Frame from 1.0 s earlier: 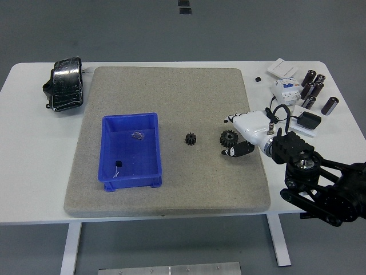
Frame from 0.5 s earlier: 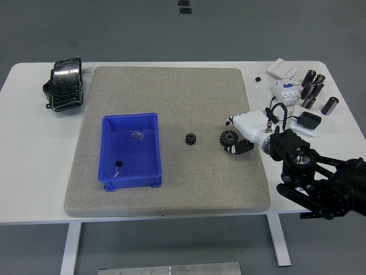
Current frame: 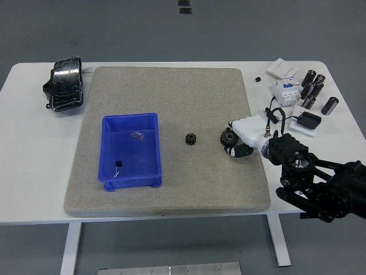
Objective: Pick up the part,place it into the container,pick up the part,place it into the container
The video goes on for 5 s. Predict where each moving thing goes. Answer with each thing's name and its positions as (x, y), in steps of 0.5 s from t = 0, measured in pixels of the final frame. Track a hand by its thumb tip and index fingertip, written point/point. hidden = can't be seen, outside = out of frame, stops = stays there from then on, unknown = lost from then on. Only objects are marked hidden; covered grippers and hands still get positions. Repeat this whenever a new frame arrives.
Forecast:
large black gear: (229, 138) (225, 138) (165, 125) (121, 143) (124, 151) (124, 156) (118, 163) stops
white and black robot hand: (225, 148)/(228, 128) (221, 147)/(224, 128) (162, 138)/(164, 113) (120, 157)/(118, 131) (122, 164)/(117, 139) (126, 159)/(122, 124) (139, 148)/(138, 107) (170, 135)/(168, 109) (187, 139)/(184, 119) (191, 147)/(187, 128) (190, 147)/(187, 131)

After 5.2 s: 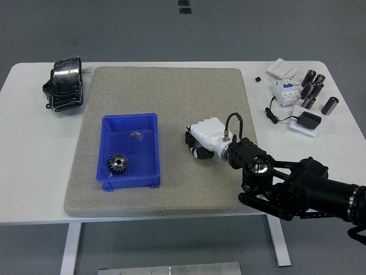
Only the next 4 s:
small black gear: (190, 138) (186, 135) (154, 135) (140, 149) (148, 172) stops
white and black robot hand: (189, 146)/(187, 132) (185, 142)/(182, 130) (154, 142)/(150, 128) (133, 142)/(132, 120) (132, 139)/(136, 105) (201, 106)/(208, 87) (242, 99)/(246, 91) (259, 101)/(254, 89) (276, 103)/(257, 80)

